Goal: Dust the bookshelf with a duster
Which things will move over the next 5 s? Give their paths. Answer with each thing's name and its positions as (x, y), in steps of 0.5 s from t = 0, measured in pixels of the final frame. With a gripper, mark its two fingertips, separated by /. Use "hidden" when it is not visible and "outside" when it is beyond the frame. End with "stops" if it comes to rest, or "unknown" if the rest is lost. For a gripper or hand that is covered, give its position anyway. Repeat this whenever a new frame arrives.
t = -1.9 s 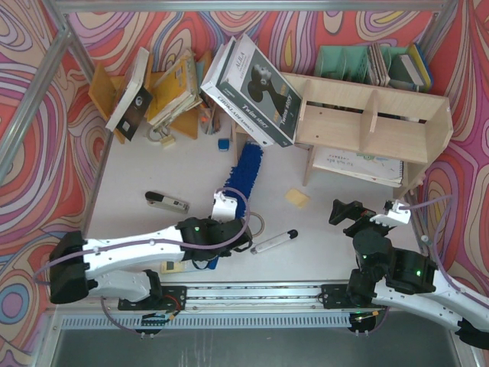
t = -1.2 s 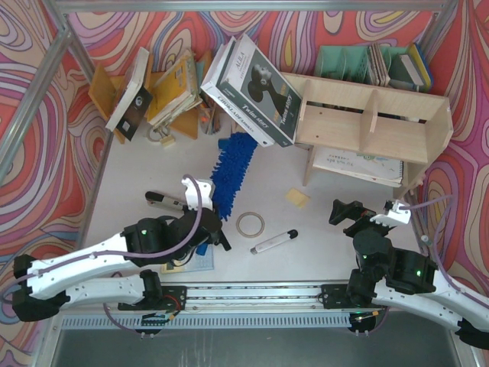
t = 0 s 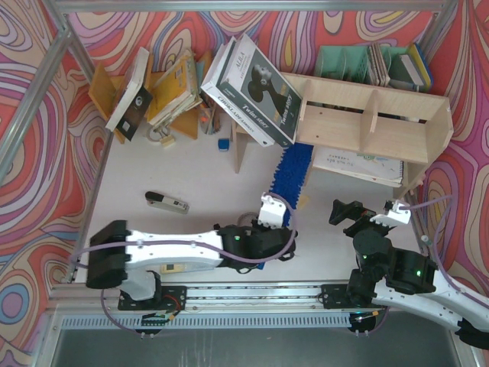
blue fluffy duster: (289, 183) (288, 184) (288, 181) (290, 184) (288, 181) (289, 184) (285, 181) (289, 187) (263, 179) (235, 177) (257, 183)
robot's left gripper: (268, 239)/(276, 241) (265, 235)/(273, 238) (270, 238)/(277, 240) (267, 238)/(274, 241) (266, 233)/(273, 236) (266, 246)/(274, 249) (263, 235)/(271, 238) (268, 247)/(275, 250) (249, 235)/(257, 237) (211, 230)/(219, 231) (231, 233)/(239, 235)

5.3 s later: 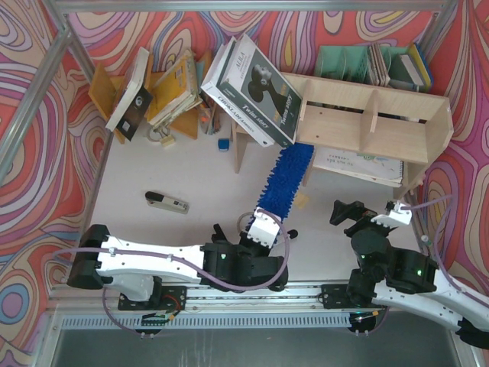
blue fluffy duster: (282, 188) (279, 212) (280, 211) (270, 176) (259, 146) (248, 115) (275, 127) (271, 115) (200, 101) (178, 112) (204, 139)
robot's left gripper: (256, 245)/(263, 249) (239, 274)/(247, 279) (234, 282)/(242, 287) (225, 231)/(234, 235) (198, 194)/(208, 197) (209, 183)/(218, 187) (236, 196)/(243, 200) (239, 187)/(247, 192) (174, 168)/(184, 170) (168, 181)/(178, 182) (184, 196)/(193, 198)
robot's right gripper: (339, 202)/(364, 212) (322, 201)/(350, 209) (329, 191)/(357, 200) (343, 194)/(371, 204) (333, 204)/(360, 211) (330, 203)/(358, 211) stops

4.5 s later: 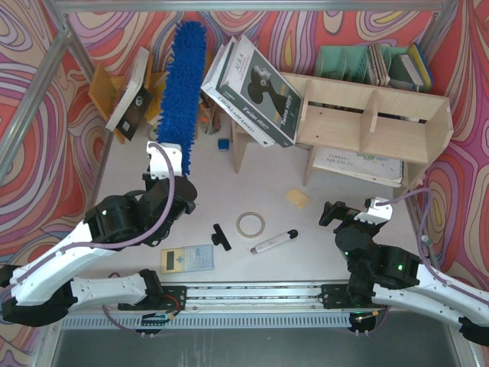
blue fluffy duster: (178, 113) (205, 141) (222, 166) (219, 154) (220, 160) (219, 157) (218, 144) (220, 152) (205, 140) (220, 158) (216, 155)
robot's left gripper: (168, 182)/(178, 183) (185, 196)/(194, 198) (199, 221)/(207, 224) (199, 215)/(206, 218) (196, 203)/(204, 206) (201, 210)/(208, 212) (205, 191)/(212, 193) (202, 204)/(209, 207) (192, 188)/(200, 190) (201, 212)/(208, 214) (198, 210)/(206, 212)

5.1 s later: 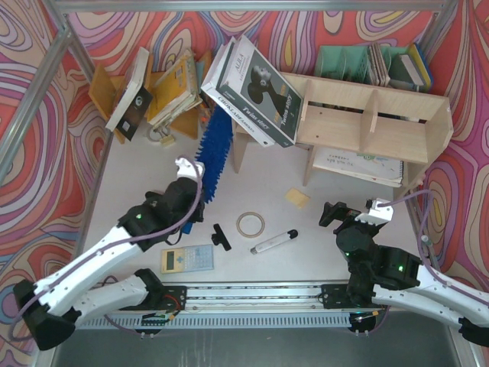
blue fluffy duster: (214, 153) (221, 179) (202, 164) (185, 137) (161, 94) (218, 87) (323, 100) (368, 134) (377, 155) (369, 157) (367, 167)
robot's left gripper: (196, 204)/(204, 205) (197, 238)/(204, 240) (187, 220)/(195, 221) (178, 200)/(188, 202) (148, 174)/(159, 174) (204, 156)/(214, 160) (268, 170)/(277, 175) (293, 202)/(301, 209) (296, 217)/(303, 224) (292, 219)/(300, 225) (271, 207)/(300, 227)
robot's right gripper: (329, 204)/(356, 212) (328, 204)/(356, 212) (329, 204)/(356, 212) (326, 204)/(353, 211) (312, 201)/(340, 204) (311, 186)/(337, 186) (324, 169)/(345, 166) (336, 156)/(354, 157) (331, 152)/(350, 158) (339, 157)/(342, 158) (345, 165)/(347, 167)

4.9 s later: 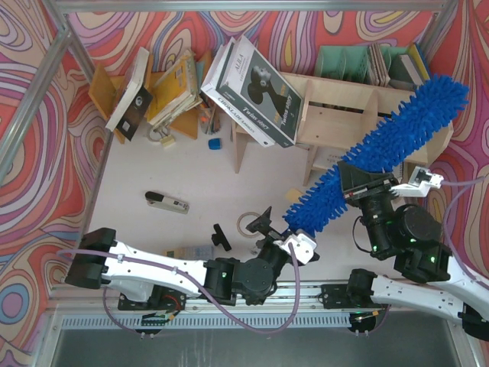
blue fluffy duster: (368, 164) (361, 188) (346, 212) (344, 223) (333, 214) (324, 209) (317, 206) (315, 201) stops
robot's left gripper: (275, 209)/(303, 230) (240, 196)/(273, 215) (210, 190)/(245, 207) (192, 189)/(228, 202) (190, 190)/(225, 203) (190, 191)/(225, 204) (192, 192)/(227, 204) (184, 186)/(219, 191) (153, 183)/(183, 174) (136, 193)/(162, 185) (144, 186)/(170, 182)
robot's right gripper: (342, 162)/(344, 164) (355, 173)/(355, 177) (335, 197)/(337, 201) (337, 217)/(339, 221) (332, 207)/(332, 211) (324, 202)/(324, 206) (327, 190)/(323, 211) (331, 188)/(336, 211) (315, 192)/(339, 199) (317, 189)/(343, 194) (318, 192)/(344, 195)

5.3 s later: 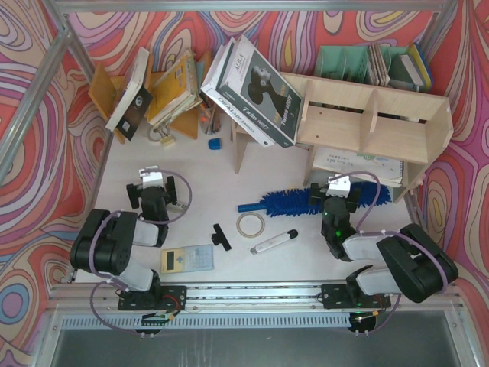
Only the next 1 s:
robot's right gripper: (320, 186)/(346, 190) (321, 180)/(346, 182) (318, 179)/(344, 179)

